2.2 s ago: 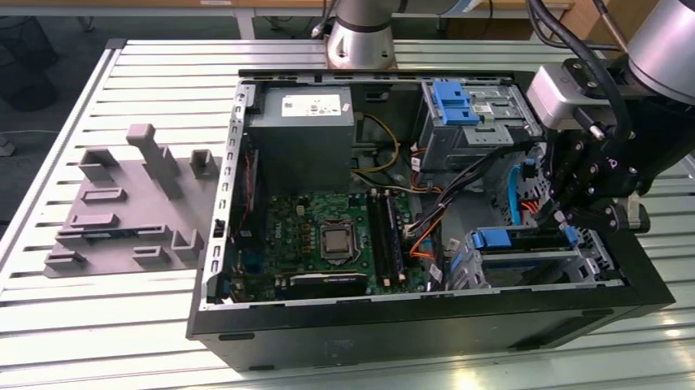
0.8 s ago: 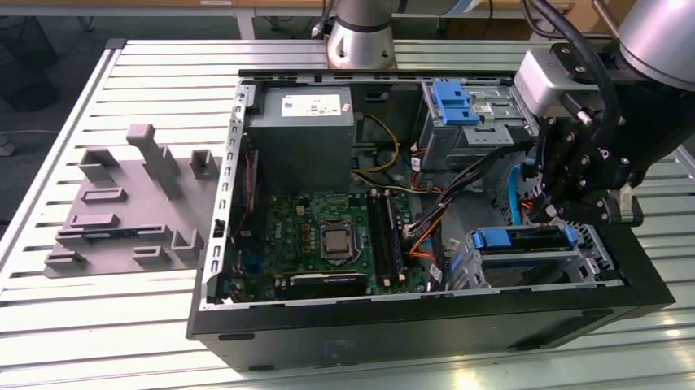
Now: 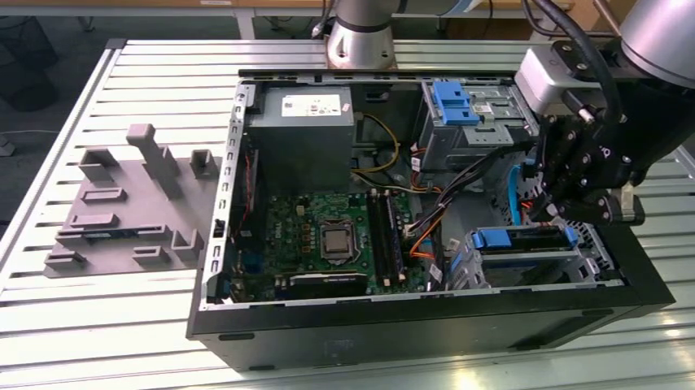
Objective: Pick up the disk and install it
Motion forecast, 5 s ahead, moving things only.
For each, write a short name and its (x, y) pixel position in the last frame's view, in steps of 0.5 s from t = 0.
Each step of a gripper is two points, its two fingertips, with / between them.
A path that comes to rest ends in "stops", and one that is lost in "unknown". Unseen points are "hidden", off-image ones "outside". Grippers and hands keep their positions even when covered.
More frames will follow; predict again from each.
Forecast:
gripper: (540, 216)/(540, 216) (536, 216)/(536, 216) (537, 212)/(537, 212) (541, 202)/(541, 202) (541, 201)/(541, 201) (540, 201)/(540, 201) (540, 200)/(540, 201) (540, 196)/(540, 196) (541, 187)/(541, 187) stops

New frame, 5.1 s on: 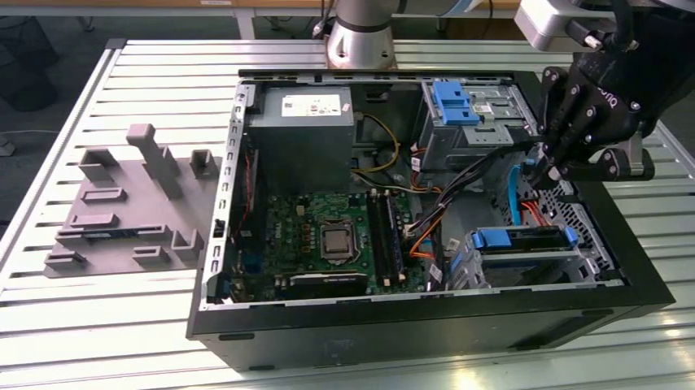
gripper: (540, 183)/(541, 184) (540, 183)/(540, 184) (538, 178)/(538, 178) (530, 163)/(530, 163) (528, 159)/(528, 160) (525, 159)/(526, 161) (523, 158)/(528, 168) (524, 161)/(531, 176) (527, 169)/(533, 181) (530, 178)/(531, 179) (530, 178)/(530, 178)

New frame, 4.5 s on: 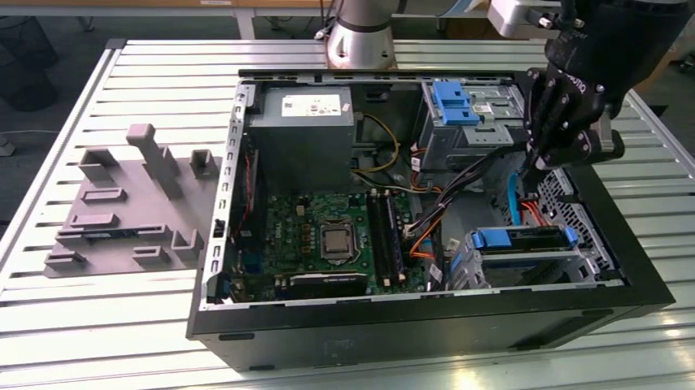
gripper: (530, 178)/(531, 179) (530, 178)/(530, 178) (530, 178)/(532, 184) (531, 182)/(534, 188) (530, 183)/(536, 193) (532, 188)/(534, 192) (532, 188)/(534, 192) (532, 189)/(534, 193) (532, 189)/(534, 193) (529, 184)/(531, 188) (530, 191)/(532, 196)

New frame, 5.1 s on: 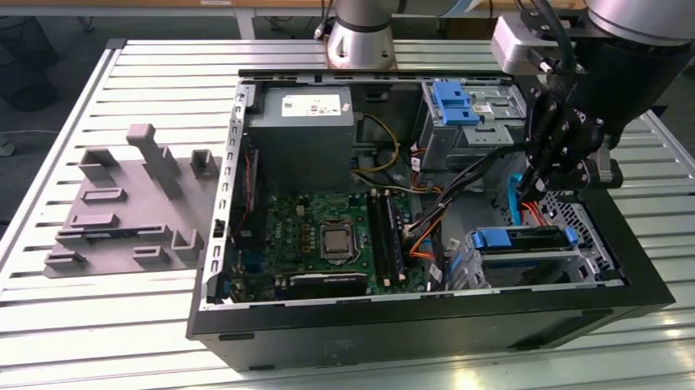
gripper: (529, 192)/(531, 196) (528, 193)/(530, 198) (527, 194)/(528, 198) (524, 190)/(526, 195) (527, 200)/(529, 205) (527, 204)/(529, 209) (527, 206)/(529, 211) (528, 212)/(529, 217) (528, 216)/(529, 221) stops

